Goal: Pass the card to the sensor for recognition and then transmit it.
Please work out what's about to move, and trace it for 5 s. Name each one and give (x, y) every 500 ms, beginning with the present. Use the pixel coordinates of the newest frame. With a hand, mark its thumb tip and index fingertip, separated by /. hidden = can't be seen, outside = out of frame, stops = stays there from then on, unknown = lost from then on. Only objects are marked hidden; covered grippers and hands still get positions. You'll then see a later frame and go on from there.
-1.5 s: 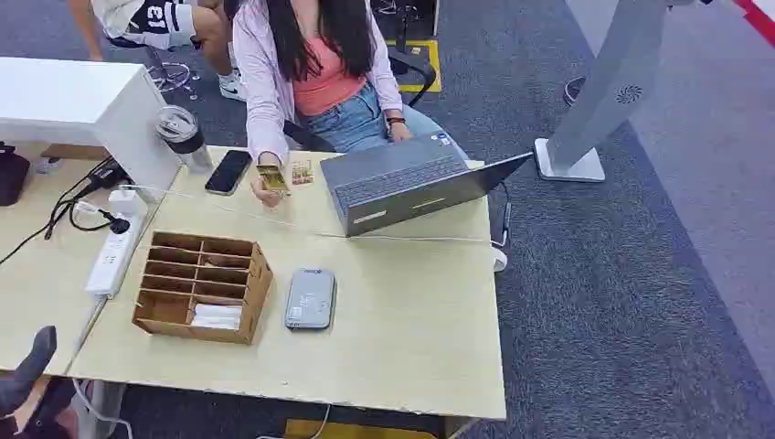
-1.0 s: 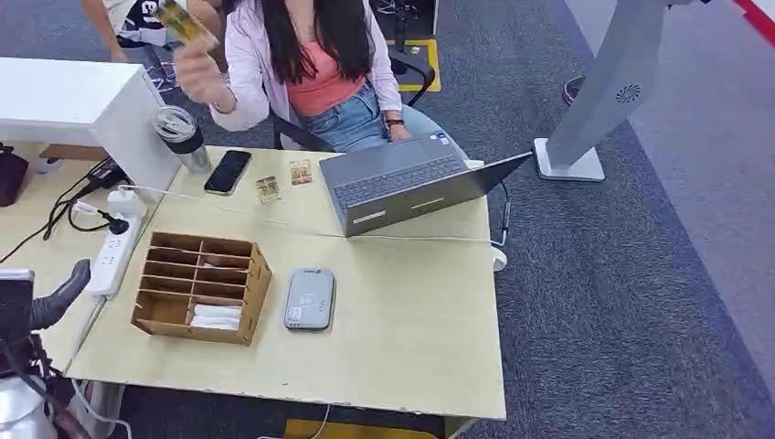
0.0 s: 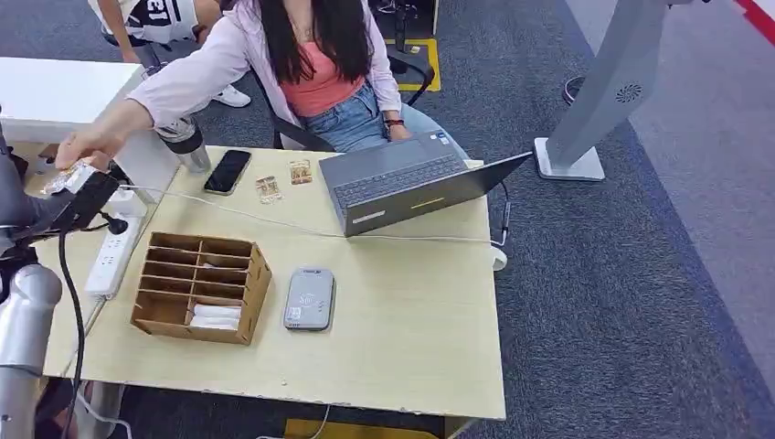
gold card: (67, 179) (62, 167) (58, 154) (100, 168) (139, 175) (254, 196) (289, 216) (305, 237) (320, 266) (318, 280) (303, 275)
robot hand: (58, 194)/(6, 143) (54, 178)/(20, 145) (50, 163)/(34, 147) (94, 176)/(78, 158) (134, 183)/(118, 165) (250, 201)/(243, 186) (285, 221)/(279, 207) (298, 242)/(294, 229) (313, 269)/(310, 255) (313, 283)/(311, 270) (300, 279)/(297, 265)
human hand on the left: (62, 166)/(75, 173) (65, 156)/(67, 167) (68, 146)/(59, 161) (257, 152)/(261, 148) (280, 202)/(282, 213) (290, 205)/(292, 215) stops

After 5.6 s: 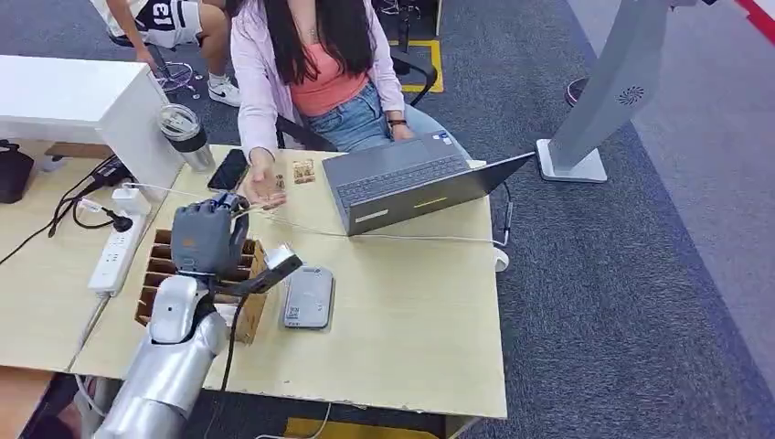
gold card: (249, 211) (180, 144) (244, 184) (293, 214) (292, 209) (305, 215) (309, 222) stops
robot hand: (243, 216)/(237, 200) (170, 154)/(157, 132) (180, 176)/(151, 125) (191, 199)/(148, 127) (211, 232)/(175, 163) (249, 270)/(240, 194) (247, 272)/(247, 196) (237, 267)/(236, 191) (230, 271)/(229, 195) (231, 275)/(230, 200) (230, 280)/(230, 206)
human hand on the left: (252, 200)/(266, 209) (178, 136)/(180, 150) (239, 172)/(238, 184) (287, 200)/(284, 210) (287, 195)/(282, 206) (297, 202)/(292, 211) (298, 209)/(293, 213) stops

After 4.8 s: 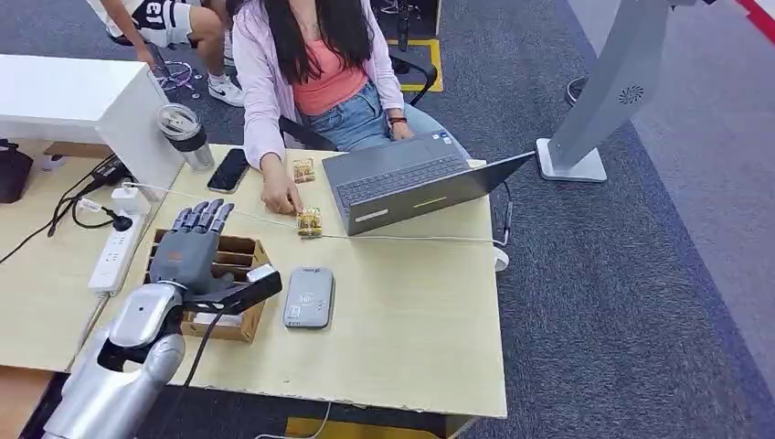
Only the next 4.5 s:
wooden desk organizer: (202, 287) (202, 287) (202, 287) (202, 287) (202, 287) (201, 294) (200, 301) stops
small brown packet: (225, 262) (225, 262) (225, 262) (225, 262) (225, 262) (222, 261) (220, 260) (220, 259) (202, 202) (181, 139)
robot hand: (230, 278)/(230, 204) (230, 283)/(231, 209) (229, 286)/(230, 211) (227, 287)/(227, 212) (225, 281)/(224, 226) (223, 267)/(221, 240) (222, 261)/(220, 244) (222, 261)/(220, 243) (199, 200)/(192, 179) (174, 138)/(165, 116)
human hand on the left: (300, 210)/(294, 213) (300, 210)/(294, 213) (300, 210)/(294, 213) (300, 210)/(294, 213) (300, 210)/(294, 213) (300, 210)/(294, 213) (300, 210)/(294, 213) (300, 210)/(294, 213) (275, 194)/(274, 206) (201, 157)/(202, 173)

